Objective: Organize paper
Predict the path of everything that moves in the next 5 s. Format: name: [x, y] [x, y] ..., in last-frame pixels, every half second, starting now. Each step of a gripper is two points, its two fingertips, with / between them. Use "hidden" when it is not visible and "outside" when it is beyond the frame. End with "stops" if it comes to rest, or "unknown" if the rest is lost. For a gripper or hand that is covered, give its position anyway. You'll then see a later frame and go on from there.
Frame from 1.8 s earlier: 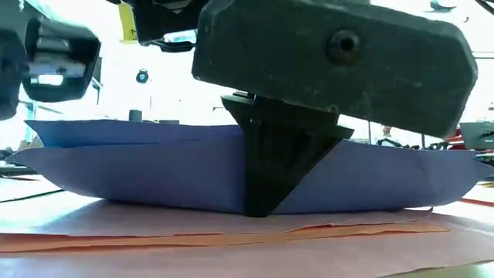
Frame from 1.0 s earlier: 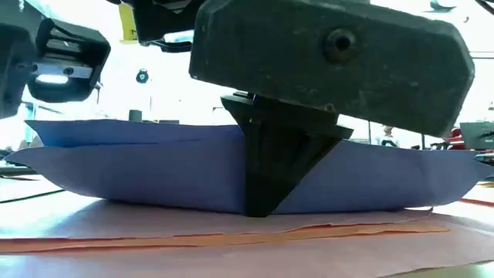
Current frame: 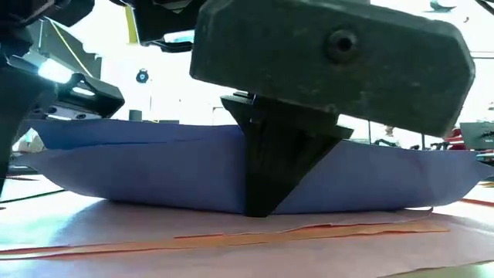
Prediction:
blue paper sheet: [249, 171] [305, 151] [306, 144] [310, 144] [314, 145] [319, 145] [322, 145] [323, 146] [324, 146] [328, 144] [309, 152]
light pink paper sheet: [228, 215] [245, 209] [247, 208] [247, 209] [262, 208] [277, 207] [286, 206] [287, 206] [289, 206] [254, 194] [201, 176]
orange paper sheet: [228, 224] [253, 216] [256, 215] [256, 217] [269, 214] [282, 212] [290, 210] [291, 210] [293, 209] [291, 209] [281, 209]
pink paper sheet: [239, 246] [255, 242] [258, 240] [258, 242] [269, 239] [280, 236] [289, 233] [292, 231] [295, 230] [295, 231] [284, 235]
left gripper: [0, 202]/[0, 208] [0, 147]/[0, 151] [17, 158]/[0, 174] [63, 214]/[11, 233] [96, 206]/[53, 223] [129, 199]/[95, 212] [150, 195]/[123, 207] [153, 196]/[133, 211] [155, 196]/[142, 215] [127, 157]/[119, 172] [64, 88]/[56, 93]
right gripper: [256, 216]/[258, 209] [311, 185]/[310, 181] [307, 172]/[306, 168] [310, 178]/[310, 173] [309, 179]/[308, 174] [307, 180]/[307, 175] [308, 180]/[307, 176] [311, 179]/[310, 174] [315, 178]/[314, 173] [325, 173]/[323, 168] [318, 189]/[316, 184]

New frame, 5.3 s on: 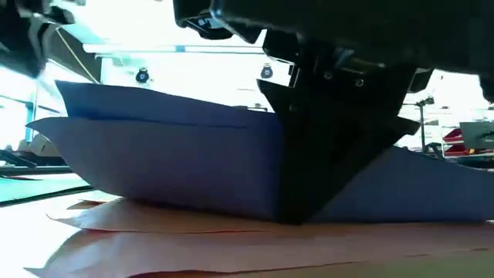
blue paper sheet: [270, 169] [270, 169] [268, 169] [260, 169] [258, 170] [258, 170] [258, 170] [258, 170] [249, 170] [241, 170] [237, 170]
light pink paper sheet: hidden hidden [67, 170] [74, 169] [78, 168] [79, 166] [76, 164] [76, 164] stops
orange paper sheet: [270, 209] [270, 209] [268, 209] [263, 207] [261, 207] [261, 207] [261, 207] [261, 207] [256, 205] [251, 204] [247, 204]
pink paper sheet: [272, 235] [272, 235] [269, 233] [262, 230] [259, 229] [259, 229] [259, 229] [259, 229] [255, 224] [250, 220] [245, 219]
left gripper: [37, 76]/[29, 78] [18, 99]/[13, 101] [6, 118]/[2, 119] [19, 121]/[14, 122] [33, 128]/[27, 128] [42, 135]/[36, 135] [40, 131]/[33, 131] [42, 133]/[34, 133] [46, 140]/[36, 139] [49, 144]/[33, 140] [116, 146]/[103, 145]
right gripper: [290, 224]/[290, 216] [290, 224]/[290, 216] [286, 223]/[286, 216] [273, 221]/[274, 214] [267, 221]/[269, 214] [267, 221]/[269, 214] [267, 221]/[269, 214] [267, 221]/[269, 214] [258, 218]/[260, 212] [249, 215]/[252, 209] [244, 215]/[247, 209]

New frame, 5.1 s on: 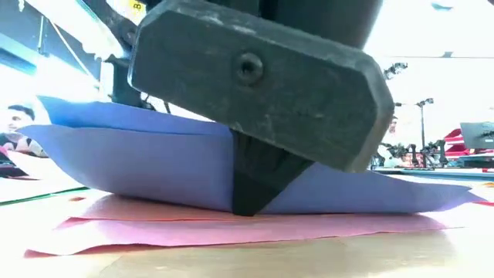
blue paper sheet: [236, 170] [230, 170] [212, 169] [208, 169] [204, 169] [201, 170] stops
light pink paper sheet: [79, 168] [80, 170] [83, 171] [84, 171] [86, 171] stops
orange paper sheet: [245, 204] [239, 203] [222, 202] [220, 202] [216, 202] [211, 200] stops
pink paper sheet: [244, 219] [238, 219] [222, 217] [219, 217] [216, 215] [211, 212] stops
left gripper: [133, 147]/[122, 147] [145, 148]/[136, 148] [147, 148]/[140, 148] stops
right gripper: [243, 215]/[245, 209] [238, 215]/[240, 208] [220, 214]/[223, 208] [220, 214]/[223, 208] [218, 213]/[221, 207] [213, 211]/[216, 205] stops

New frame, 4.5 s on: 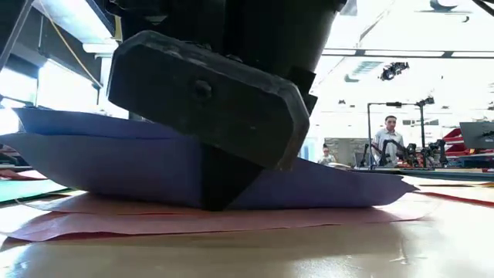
blue paper sheet: [201, 170] [200, 170] [199, 169] [199, 169] [217, 156] [245, 143] [247, 158] [247, 188] [247, 212] stops
light pink paper sheet: [89, 171] [89, 171] [89, 171] [92, 171] [103, 170] [113, 170] hidden hidden [113, 170] stops
orange paper sheet: [211, 200] [211, 200] [211, 199] [211, 199] [227, 197] [249, 199] [243, 215] hidden hidden [251, 202] [251, 202]
pink paper sheet: [211, 212] [212, 211] [213, 211] [214, 210] [235, 207] [261, 211] [247, 235] hidden hidden [270, 208] [270, 208]
left gripper: [147, 148]/[140, 148] [147, 148]/[140, 148] [147, 148]/[140, 148] [147, 148]/[140, 148] [150, 151]/[144, 151] [155, 153]/[148, 153] [151, 151]/[145, 151] [149, 149]/[144, 149] [144, 151]/[139, 151] [134, 151]/[127, 151] [135, 119]/[129, 121]
right gripper: [213, 211]/[216, 205] [212, 210]/[215, 205] [211, 210]/[214, 204] [211, 209]/[214, 204] [229, 188]/[231, 183] [262, 180]/[262, 175] [277, 243]/[276, 233] [293, 168]/[280, 159] [281, 103]/[267, 96] [205, 104]/[212, 103] [194, 136]/[199, 135]

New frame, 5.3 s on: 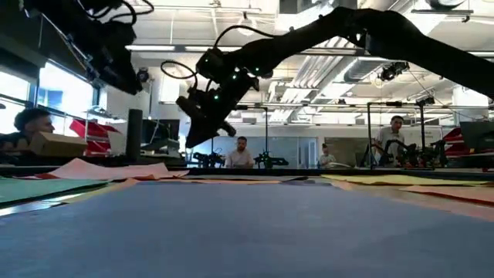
grayish purple paper sheet: [242, 178] [242, 178] [244, 178] [253, 178] [260, 178] [266, 179] [266, 179] [266, 179] [266, 179] [261, 177] [259, 178]
left gripper: [141, 90]/[134, 94] [163, 58]/[157, 67] [165, 54]/[159, 63] [163, 58]/[157, 66] [161, 60]/[155, 69] [160, 63]/[154, 71] [159, 103]/[150, 107] [191, 158]/[182, 162] [193, 172]/[185, 173] [196, 178]/[187, 178] [194, 178]/[186, 178]
right gripper: [188, 148]/[192, 147] [180, 162]/[185, 160] [188, 173]/[193, 172] [190, 154]/[195, 153] [192, 149]/[196, 148] [194, 144]/[198, 143] [249, 136]/[252, 135] [286, 164]/[290, 164] [280, 174]/[284, 174] [272, 172]/[276, 171] [289, 171]/[293, 170]

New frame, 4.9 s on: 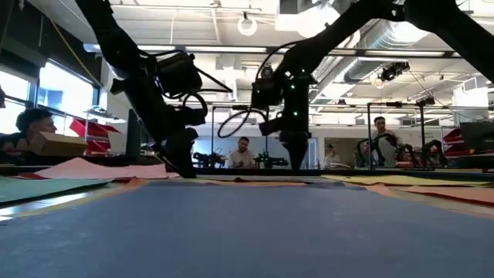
blue paper sheet: [253, 213] [253, 213] [253, 213] [253, 213] [253, 213] [253, 213] [253, 213] [253, 213] [253, 213] [258, 213] [266, 213]
orange paper sheet: [255, 204] [255, 204] [255, 204] [255, 204] [255, 204] [255, 204] [255, 204] [255, 204] [255, 204] [260, 204] [267, 204]
pink paper sheet: [275, 210] [275, 210] [275, 210] [275, 210] [275, 210] [275, 210] [275, 210] [275, 210] [275, 210] [279, 210] [286, 210]
grayish purple paper sheet: [259, 178] [259, 178] [259, 178] [259, 178] [258, 178] [257, 178] [257, 178] [252, 178] [237, 178] [234, 178] [241, 178]
left gripper: [194, 178]/[186, 178] [194, 178]/[186, 178] [194, 178]/[186, 178] [191, 178]/[184, 178] [189, 178]/[181, 178] [187, 178]/[177, 178] [184, 170]/[173, 171] [171, 169]/[163, 172] [159, 172]/[154, 177] [158, 170]/[153, 175] [160, 167]/[155, 171]
right gripper: [294, 171]/[298, 171] [267, 168]/[271, 168] [286, 175]/[290, 175] [289, 173]/[294, 172] [276, 173]/[282, 173] [262, 173]/[270, 173] [289, 173]/[294, 173] [299, 178]/[303, 178] [271, 174]/[275, 172] [259, 175]/[264, 174] [271, 181]/[275, 180]

